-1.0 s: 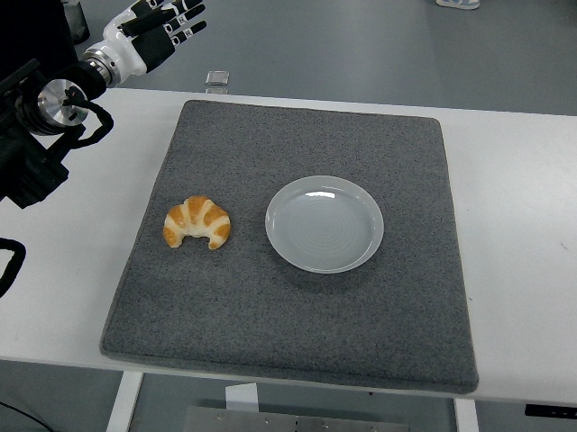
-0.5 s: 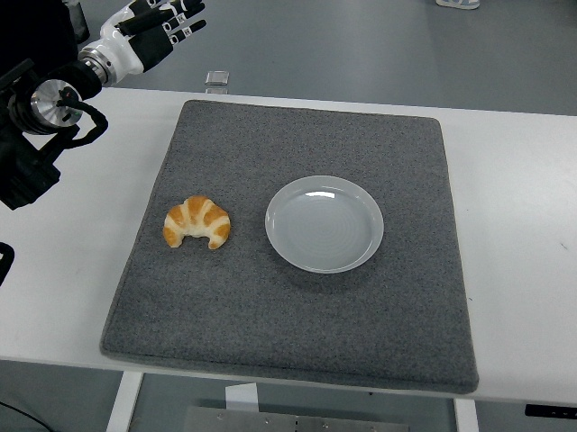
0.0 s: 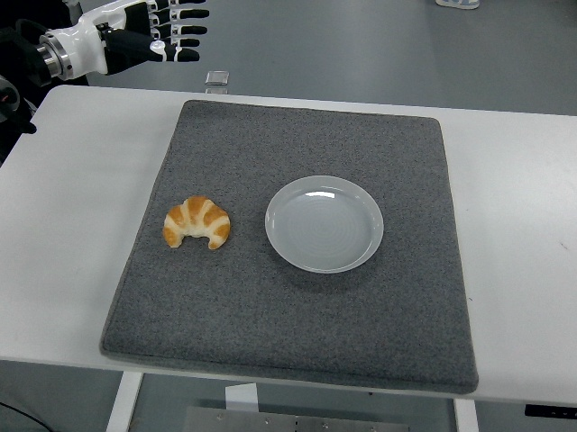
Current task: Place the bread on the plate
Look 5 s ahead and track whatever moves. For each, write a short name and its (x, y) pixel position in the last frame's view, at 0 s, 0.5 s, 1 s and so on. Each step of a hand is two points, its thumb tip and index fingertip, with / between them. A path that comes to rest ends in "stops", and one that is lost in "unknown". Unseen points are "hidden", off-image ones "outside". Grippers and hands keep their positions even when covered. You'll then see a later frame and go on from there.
croissant: (197, 221) (197, 221) (197, 221) (197, 221) (197, 221) (197, 221) (197, 221) (197, 221) (198, 213) (190, 184) (191, 90)
black and white robot hand: (198, 56)/(205, 0) (169, 112)/(196, 45) (159, 154)/(192, 86) (155, 195)/(191, 128) (172, 225)/(206, 159) (193, 237)/(220, 173) (204, 243)/(231, 182) (208, 241)/(233, 203) (210, 231)/(233, 206) (201, 200)/(225, 177) (204, 110)/(230, 82)

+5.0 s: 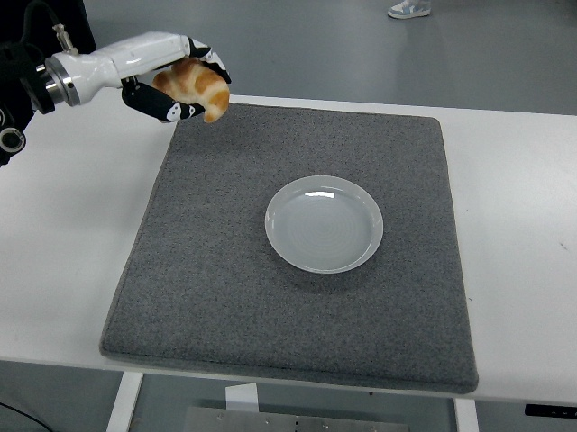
croissant: (191, 90) (259, 61) (310, 87) (312, 151) (305, 197) (309, 209) (314, 216) stops
black and white robot hand: (204, 110)/(230, 82) (270, 84)/(301, 57) (317, 108)/(353, 85) (317, 167)/(348, 151) (310, 211)/(338, 196) (313, 221)/(339, 206) (318, 228)/(344, 213) (321, 233)/(355, 209) (320, 220)/(363, 165) (303, 140)/(323, 72) (223, 46)/(223, 0)

